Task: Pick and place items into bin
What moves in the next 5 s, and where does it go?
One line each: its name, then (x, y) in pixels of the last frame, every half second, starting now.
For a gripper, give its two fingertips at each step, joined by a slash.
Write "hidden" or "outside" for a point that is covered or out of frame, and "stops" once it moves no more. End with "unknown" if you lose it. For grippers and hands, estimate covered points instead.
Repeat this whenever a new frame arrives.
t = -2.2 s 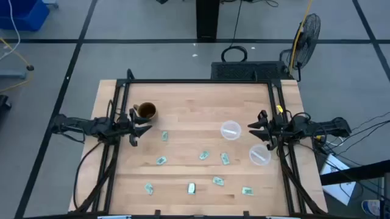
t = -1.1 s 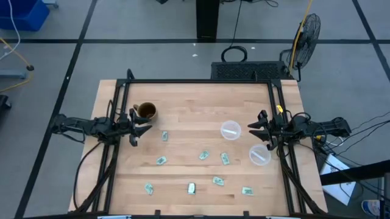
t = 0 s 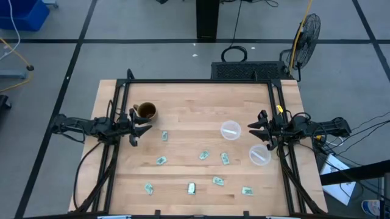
small green packet: (225, 159) (225, 159) (225, 159) (225, 159) (225, 159) (225, 159) (225, 159) (225, 159) (225, 158) (227, 147) hidden
robot's left gripper: (152, 121)/(152, 127) (152, 121)/(152, 127) (151, 117)/(152, 124) (151, 117)/(152, 124) (150, 114)/(151, 120) (145, 107)/(148, 111) stops
robot's right gripper: (248, 132)/(247, 127) (248, 132)/(247, 127) (248, 132)/(247, 127) (251, 129)/(250, 124) (248, 121)/(249, 116) (231, 133)/(231, 128) (225, 149)/(226, 145) (224, 156)/(224, 151) (225, 155)/(225, 152) (225, 147)/(225, 147) (232, 122)/(232, 122)

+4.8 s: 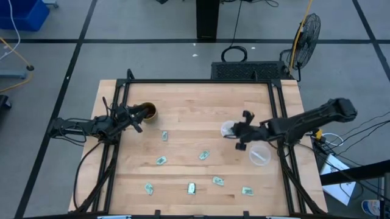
robot's right gripper: (231, 126)/(231, 126) (230, 126)/(230, 126) (229, 129)/(229, 129) (228, 128)/(228, 125) (213, 142)/(213, 138) (203, 154)/(202, 149) (206, 151)/(206, 146) (206, 152)/(206, 151) (210, 150)/(210, 150) (207, 154)/(207, 152) (205, 156)/(204, 149)

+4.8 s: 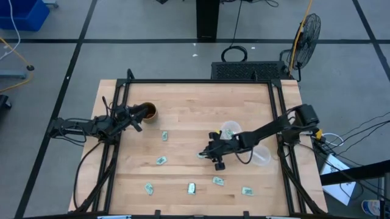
small green packet: (202, 155) (202, 153) (208, 154) (225, 156) (242, 158) hidden hidden hidden hidden hidden (258, 158)
robot's left gripper: (145, 105)/(148, 109) (145, 105)/(148, 109) (145, 105)/(148, 109) (145, 105)/(148, 109) (145, 105)/(148, 109) (145, 106)/(148, 109) (145, 105)/(148, 109) (146, 107)/(149, 110) (153, 115)/(155, 119) (165, 128)/(166, 133) (166, 135)/(167, 142)
robot's right gripper: (204, 156)/(203, 150) (206, 152)/(205, 147) (206, 150)/(205, 148) (206, 152)/(206, 152) (246, 153)/(246, 153) (263, 154)/(263, 154) (262, 155)/(264, 153) (257, 157)/(258, 156) (235, 147)/(235, 144) (227, 136)/(227, 131) (221, 135)/(222, 127)

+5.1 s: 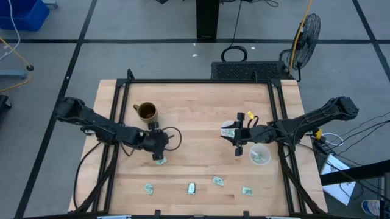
small green packet: hidden hidden hidden (199, 130) (219, 130) (230, 131) (229, 132) stops
robot's left gripper: (165, 136)/(166, 143) (164, 132)/(165, 139) (167, 133)/(167, 134) (200, 127)/(200, 127) (222, 126)/(222, 126) (229, 128)/(229, 129) (229, 128)/(228, 129) (228, 121)/(228, 126) (203, 111)/(203, 117) (175, 129)/(176, 134) (178, 146)/(179, 152)
robot's right gripper: (221, 135)/(221, 127) (221, 135)/(221, 127) (221, 135)/(221, 127) (227, 138)/(227, 131) (237, 155)/(237, 148) (242, 158)/(243, 153) (242, 158)/(243, 152) (242, 158)/(243, 152) (233, 150)/(233, 143) (223, 165)/(221, 158) (216, 181)/(214, 175)

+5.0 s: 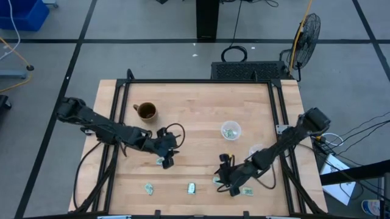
robot's left gripper: (178, 146)/(179, 152) (182, 148)/(183, 153) (182, 148)/(183, 153) (183, 148)/(183, 153) (183, 148)/(183, 153) (183, 147)/(183, 153) (181, 147)/(181, 152) (167, 151)/(168, 157) (159, 162)/(160, 167) (157, 160)/(158, 165) (160, 158)/(160, 161)
robot's right gripper: (216, 181)/(214, 175) (215, 181)/(214, 175) (215, 175)/(215, 175) (237, 160)/(237, 160) (256, 153)/(256, 153) (259, 152)/(259, 152) (257, 155)/(259, 152) (250, 160)/(251, 156) (237, 165)/(237, 161) stops

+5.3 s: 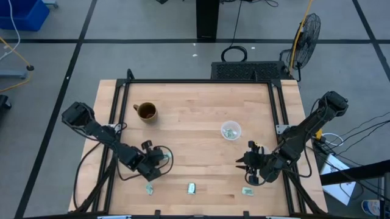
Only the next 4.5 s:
small green packet: (167, 156) hidden hidden hidden hidden (184, 151) (216, 135) (231, 134) stops
robot's left gripper: (161, 158)/(161, 158) (177, 162)/(177, 162) (171, 160)/(171, 163) (169, 155)/(170, 161) (168, 155)/(169, 161) (180, 151)/(180, 151) (218, 130)/(218, 130) (230, 132)/(230, 133) (228, 128)/(228, 130) (229, 127)/(230, 131)
robot's right gripper: (236, 166)/(236, 162) (235, 163)/(235, 159) (232, 168)/(232, 164) (230, 169)/(230, 165) (230, 169)/(230, 165) (230, 169)/(230, 165) (237, 182)/(235, 178) (239, 183)/(237, 179) (240, 183)/(238, 179) (236, 177)/(234, 173)

